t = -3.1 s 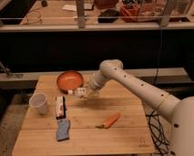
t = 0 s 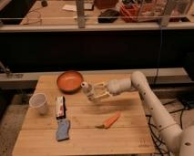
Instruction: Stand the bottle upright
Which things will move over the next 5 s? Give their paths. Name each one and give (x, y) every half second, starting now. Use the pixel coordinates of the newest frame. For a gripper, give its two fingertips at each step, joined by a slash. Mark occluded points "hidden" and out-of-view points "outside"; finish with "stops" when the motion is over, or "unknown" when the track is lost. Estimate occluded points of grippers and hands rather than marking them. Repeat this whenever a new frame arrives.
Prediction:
clear plastic bottle with white cap: (89, 92) (91, 92) (92, 92) (93, 93) (94, 93) (94, 93) (94, 93) (94, 93) (92, 94) (89, 98) (91, 101)
robot's right gripper: (95, 93)/(95, 92) (96, 93)/(96, 92) (98, 93)/(97, 92) (99, 94)/(98, 92) (99, 94)/(99, 92) (100, 94)/(99, 91) (100, 94)/(99, 91) (100, 93)/(100, 91) (98, 95)/(97, 93) (94, 99)/(94, 97) (95, 101)/(95, 99)

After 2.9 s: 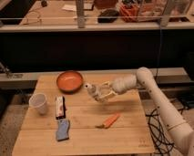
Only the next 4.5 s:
clear plastic bottle with white cap: (94, 93) (94, 93) (93, 93) (89, 98) (90, 100) (92, 102) (94, 103) (96, 103) (97, 103) (98, 103)
robot's right gripper: (100, 94)/(100, 91) (100, 93)/(100, 91) (99, 94)/(99, 92) (94, 98)/(94, 97) (95, 101)/(94, 99) (96, 102)/(96, 100) (98, 102)/(97, 101) (99, 103)/(99, 101) (101, 107)/(99, 97) (104, 111)/(100, 94)

